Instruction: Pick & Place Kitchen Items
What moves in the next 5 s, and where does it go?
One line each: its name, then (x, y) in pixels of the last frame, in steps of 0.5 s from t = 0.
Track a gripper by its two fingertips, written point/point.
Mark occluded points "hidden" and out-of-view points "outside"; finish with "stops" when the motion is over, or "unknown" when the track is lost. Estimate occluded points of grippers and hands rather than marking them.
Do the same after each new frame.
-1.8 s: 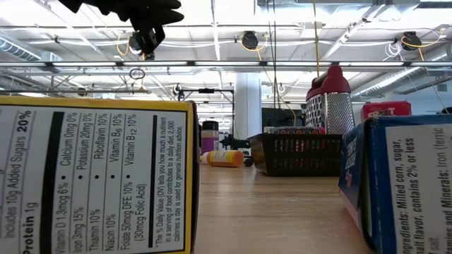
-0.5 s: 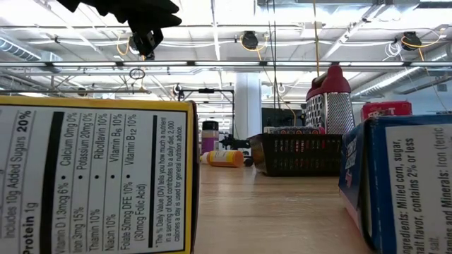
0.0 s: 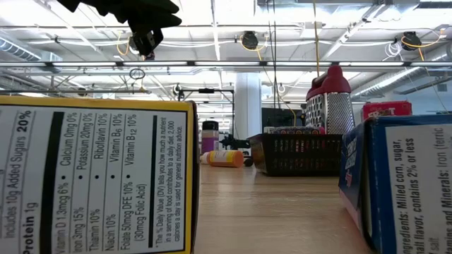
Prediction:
robot's left gripper: (180, 21)/(177, 11) (177, 17)/(174, 7) (177, 29)/(174, 19) (177, 28)/(174, 19) (174, 23)/(170, 14) (174, 23)/(170, 13) (174, 24)/(170, 14) (172, 22)/(169, 12) (173, 22)/(169, 12) (171, 22)/(167, 12) (169, 20)/(165, 9)

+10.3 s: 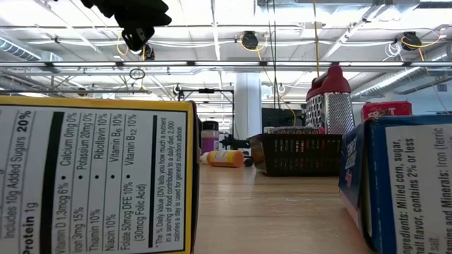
blue Frosted Flakes cereal box: (413, 188) (413, 188) (403, 186) (389, 184) stops
orange Mini-Wheats cereal box: hidden hidden hidden (439, 17) (433, 36) (417, 74) (406, 106) (397, 114) (400, 116) (412, 124) (420, 129)
robot's left gripper: (169, 20)/(166, 10) (169, 20)/(166, 10) (170, 21)/(167, 11) (170, 21)/(167, 11) (170, 21)/(167, 11) (170, 22)/(167, 12) (173, 41)/(170, 32) (181, 50)/(178, 41) (184, 45)/(181, 37) stops
robot's right gripper: outside outside outside outside (432, 15)/(432, 15) (407, 45)/(407, 45) (403, 99)/(403, 99) (397, 92)/(397, 92) (392, 82)/(392, 83) (383, 77)/(385, 82) (379, 51)/(381, 60)

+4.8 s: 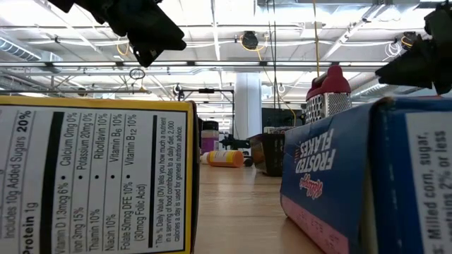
robot's left gripper: (184, 45)/(181, 37) (184, 45)/(181, 36) (175, 35)/(171, 25) (186, 60)/(181, 49) (197, 85)/(193, 76) (197, 85)/(193, 76) (197, 85)/(193, 76) (196, 86)/(192, 76) (196, 86)/(192, 77) (193, 90)/(189, 80) (192, 90)/(188, 81)
robot's right gripper: (380, 69)/(383, 75) outside outside outside outside outside outside outside outside outside outside

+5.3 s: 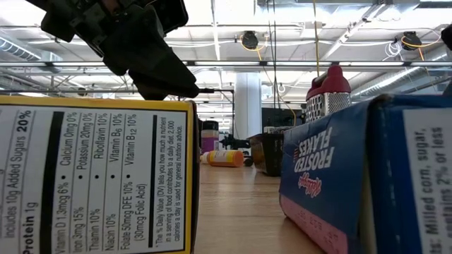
blue Frosted Flakes cereal box: (386, 181) (379, 182) (374, 182) (369, 182) (361, 171) (357, 178) (354, 183) (348, 183) (343, 183) (344, 180) (357, 142)
robot's right gripper: outside/(438, 122) outside/(415, 116) outside/(399, 120) outside/(400, 144) outside/(392, 145) outside/(390, 134) outside/(386, 143) outside/(381, 179) outside/(395, 204) (448, 235)/(418, 220) (416, 116)/(415, 116)

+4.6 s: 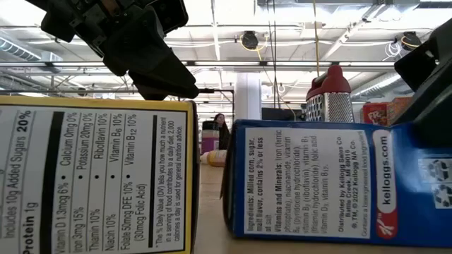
blue Frosted Flakes cereal box: (345, 180) (360, 133) (366, 25) (401, 13) (400, 51) (398, 90) (397, 108) (396, 116) (398, 120) stops
robot's right gripper: (441, 226)/(423, 219) (405, 81)/(404, 81) outside outside (434, 25)/(434, 25) (418, 74)/(418, 74) (415, 93)/(415, 93) (420, 101)/(416, 106) (423, 94)/(418, 103) outside/(446, 82) (436, 33)/(436, 34)

